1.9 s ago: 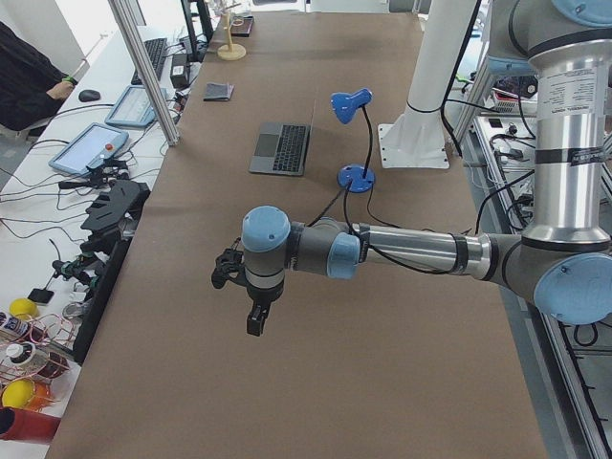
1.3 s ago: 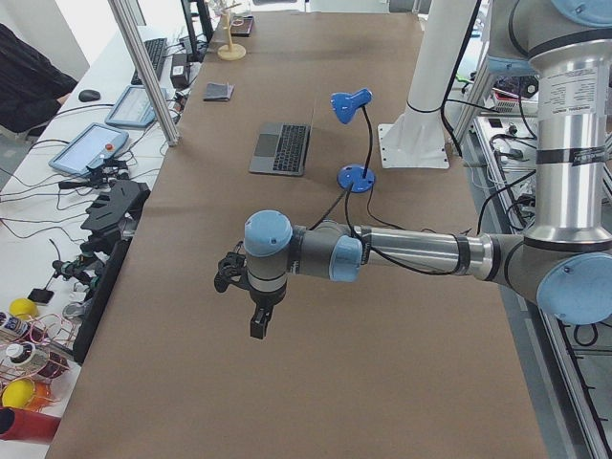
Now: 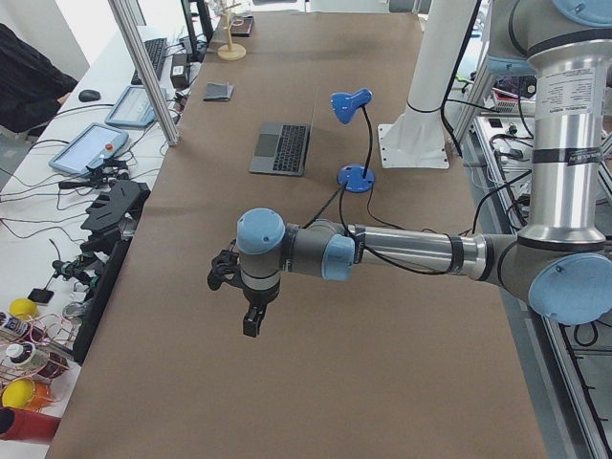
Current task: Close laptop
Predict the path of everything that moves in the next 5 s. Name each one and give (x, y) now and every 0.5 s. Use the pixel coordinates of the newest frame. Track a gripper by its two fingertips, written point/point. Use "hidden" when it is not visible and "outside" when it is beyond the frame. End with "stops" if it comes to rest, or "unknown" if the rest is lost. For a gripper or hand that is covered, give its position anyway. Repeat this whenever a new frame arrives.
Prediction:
robot's left gripper: (255, 330)/(268, 298) (256, 330)/(269, 298) (253, 328)/(265, 295) (235, 294)/(241, 262) (242, 231)/(239, 202) (267, 201)/(262, 176) (293, 175)/(292, 168) (311, 154)/(311, 154) (321, 148)/(321, 148) (324, 142)/(324, 142) (327, 138)/(327, 138)
robot's right gripper: (307, 3)/outside (306, 2)/outside (303, 1)/outside (290, 5)/outside (284, 27)/(286, 20) (305, 45)/(308, 40) (327, 49)/(327, 47) (341, 61)/(341, 61) (348, 80)/(348, 80) (345, 89)/(345, 89) (335, 97)/(335, 97)

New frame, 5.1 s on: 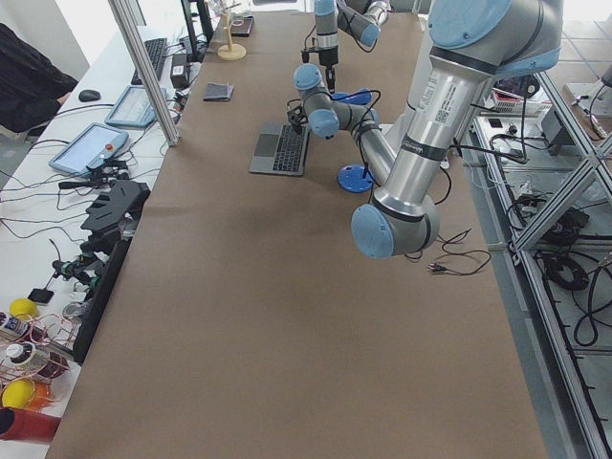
robot's left gripper: (328, 137)/(328, 137) (328, 132)/(328, 132) (320, 127)/(320, 127) (302, 122)/(302, 122) (283, 128)/(283, 128) (273, 135)/(273, 135) (269, 142)/(269, 142) (264, 153)/(264, 153) (265, 158)/(265, 158) (264, 156)/(264, 156) (252, 148)/(249, 139)
robot's right gripper: (333, 98)/(333, 98) (326, 98)/(326, 98) (314, 102)/(314, 102) (300, 98)/(300, 98) (287, 105)/(287, 105) (277, 116)/(277, 116) (269, 127)/(269, 127) (266, 131)/(266, 131) (264, 131)/(264, 131) (261, 126)/(261, 126) (251, 96)/(252, 95)

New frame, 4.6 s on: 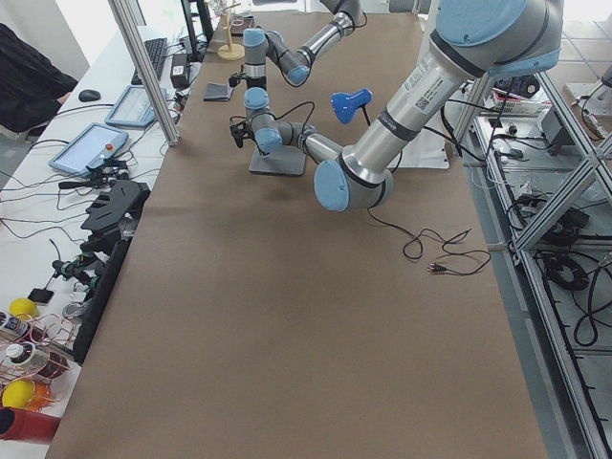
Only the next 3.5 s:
robot's left gripper: (263, 153)/(263, 153) (250, 151)/(246, 139) (234, 173)/(232, 151) (253, 226)/(258, 202) (262, 293)/(270, 264) (279, 338)/(283, 305) stops
robot's right gripper: (259, 124)/(259, 124) (251, 90)/(252, 89) (255, 57)/(258, 51) (277, 27)/(275, 17) (298, 9)/(295, 2) (306, 7)/outside stops

